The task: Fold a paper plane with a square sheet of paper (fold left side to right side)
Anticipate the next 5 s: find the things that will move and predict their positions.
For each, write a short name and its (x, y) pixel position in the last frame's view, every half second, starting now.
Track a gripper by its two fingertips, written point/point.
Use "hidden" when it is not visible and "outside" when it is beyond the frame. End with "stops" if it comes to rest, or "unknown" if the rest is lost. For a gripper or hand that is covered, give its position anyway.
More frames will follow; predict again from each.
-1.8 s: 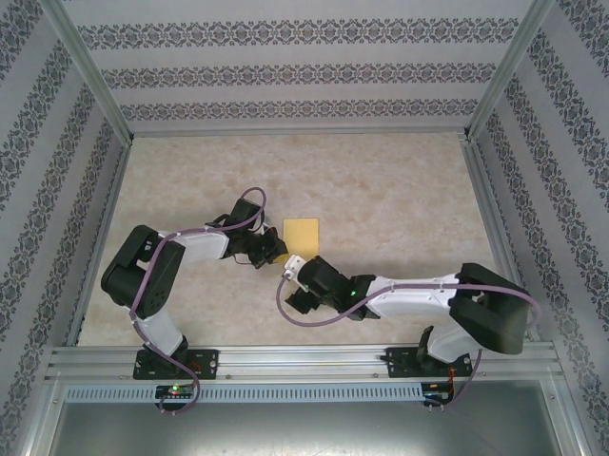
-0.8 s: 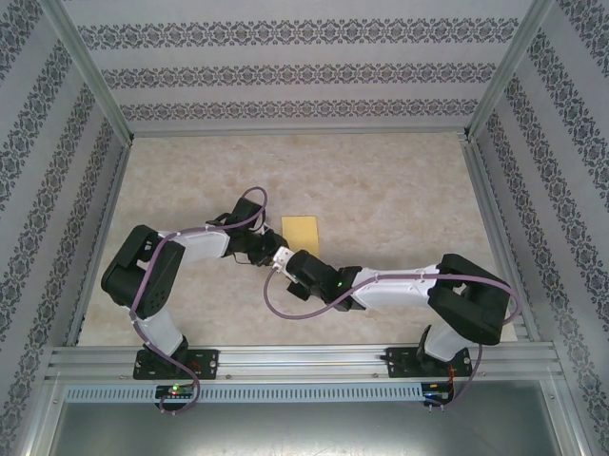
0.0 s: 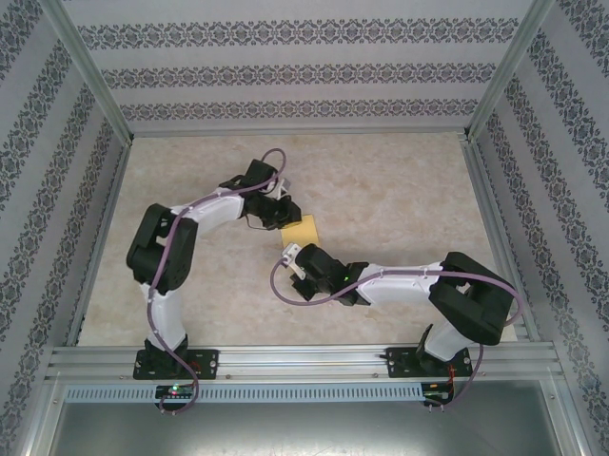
robot's left gripper: (298, 223)/(302, 222) (309, 231)/(310, 230) (310, 232)/(310, 232) (310, 232)/(310, 232) (310, 232)/(310, 232) (309, 232)/(311, 232) (308, 209)/(316, 207) (280, 227)/(282, 226) (304, 249)/(306, 248) (305, 253)/(308, 252) (302, 257)/(304, 256)
robot's right gripper: (296, 273)/(296, 273) (298, 268)/(298, 268) (311, 258)/(311, 258) (316, 253)/(316, 253) stops

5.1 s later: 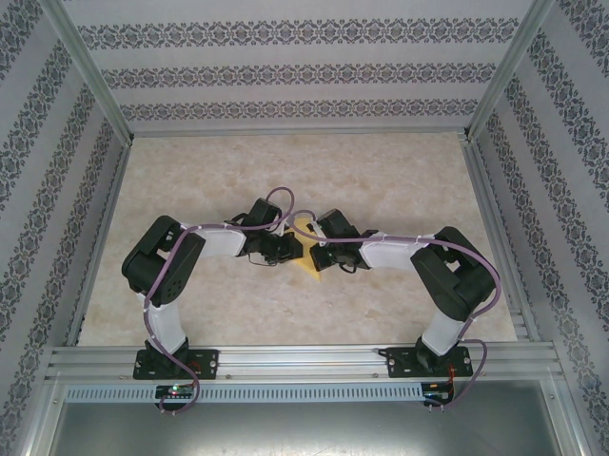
robot's right gripper: (315, 255)/(315, 255) (314, 244)/(318, 242) (303, 264)/(305, 263) (300, 272)/(303, 271) (305, 274)/(307, 274) stops

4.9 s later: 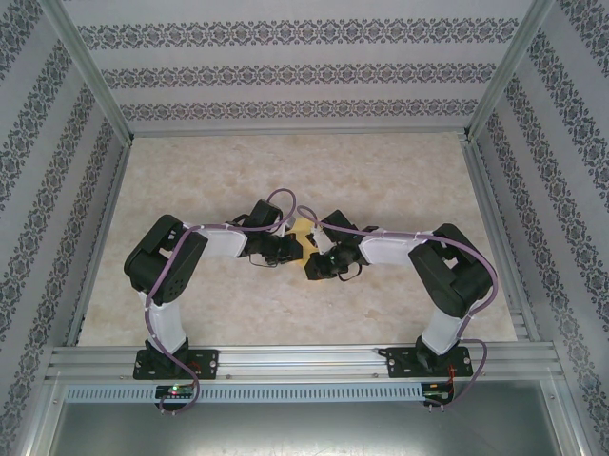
robot's left gripper: (302, 258)/(303, 258) (302, 258)/(303, 258) (302, 258)/(303, 258) (302, 258)/(303, 258) (302, 258)/(303, 258) (302, 258)/(303, 258) (303, 258)/(304, 258) (302, 258)/(304, 258) (300, 243)/(303, 243) (309, 266)/(310, 266) (310, 267)/(311, 267)
robot's right gripper: (308, 277)/(310, 277) (311, 281)/(311, 281) (318, 290)/(318, 290) (307, 275)/(307, 275) (312, 277)/(312, 277) (316, 280)/(316, 280) (319, 273)/(319, 273) stops

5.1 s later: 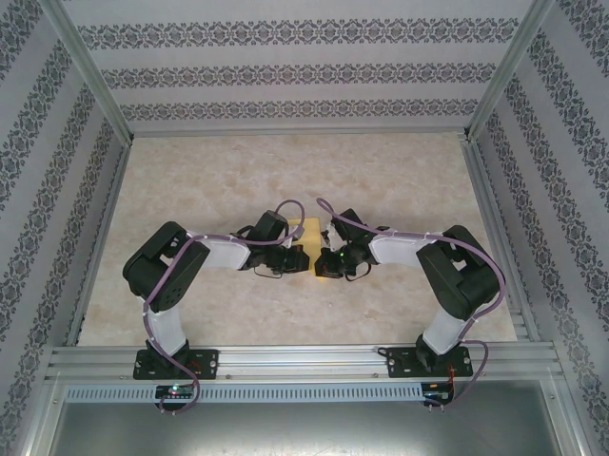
robot's left gripper: (310, 268)/(310, 268) (307, 266)/(308, 266) (289, 250)/(289, 250) (268, 244)/(274, 242) (279, 262)/(290, 256) (292, 256)/(301, 250) (297, 249)/(304, 244) (303, 241)/(310, 237) (304, 241)/(310, 237) (300, 245)/(310, 238) (273, 236)/(289, 224)
robot's right gripper: (318, 275)/(318, 275) (318, 274)/(318, 274) (318, 274)/(318, 274) (315, 267)/(326, 269) (313, 252)/(329, 250) (320, 252)/(328, 251) (323, 248)/(340, 243) (309, 273)/(326, 263) (313, 267)/(323, 261) (316, 266)/(320, 264) (317, 268)/(320, 266)

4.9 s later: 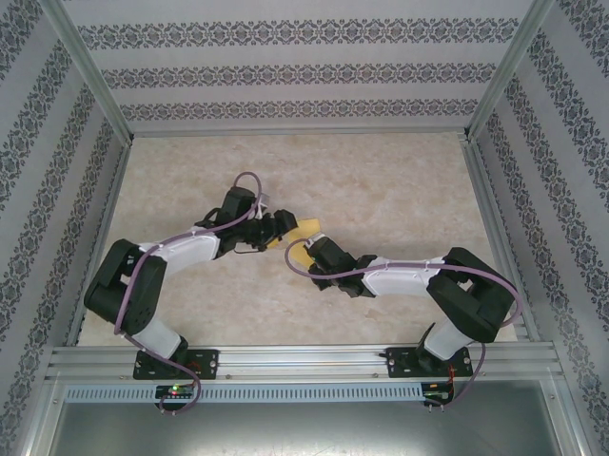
robot's left gripper: (282, 238)/(298, 227) (270, 244)/(283, 234) (292, 249)/(304, 242) (299, 247)/(308, 242) stops
robot's right gripper: (317, 268)/(320, 266) (312, 269)/(314, 268) (315, 270)/(317, 269) (314, 266)/(315, 266) (312, 268)/(315, 268) (312, 265)/(321, 264) (310, 253)/(317, 254) (312, 255)/(313, 255) (318, 255)/(318, 255) stops

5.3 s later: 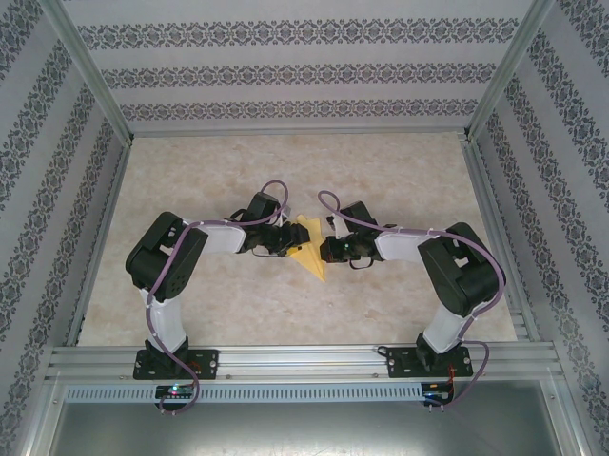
robot's left gripper: (301, 248)/(310, 242) (301, 248)/(310, 242) (301, 248)/(310, 242) (301, 248)/(310, 242) (301, 248)/(310, 242) (301, 248)/(310, 242) (300, 248)/(310, 242) (301, 232)/(307, 228) (307, 238)/(312, 235) stops
robot's right gripper: (322, 255)/(322, 255) (322, 253)/(322, 253) (322, 253)/(322, 253) (322, 253)/(322, 253) (322, 252)/(322, 252) (321, 250)/(322, 250) (321, 251)/(321, 251) (321, 251)/(321, 251) (321, 251)/(321, 251) (321, 251)/(322, 251) (319, 242)/(325, 241)

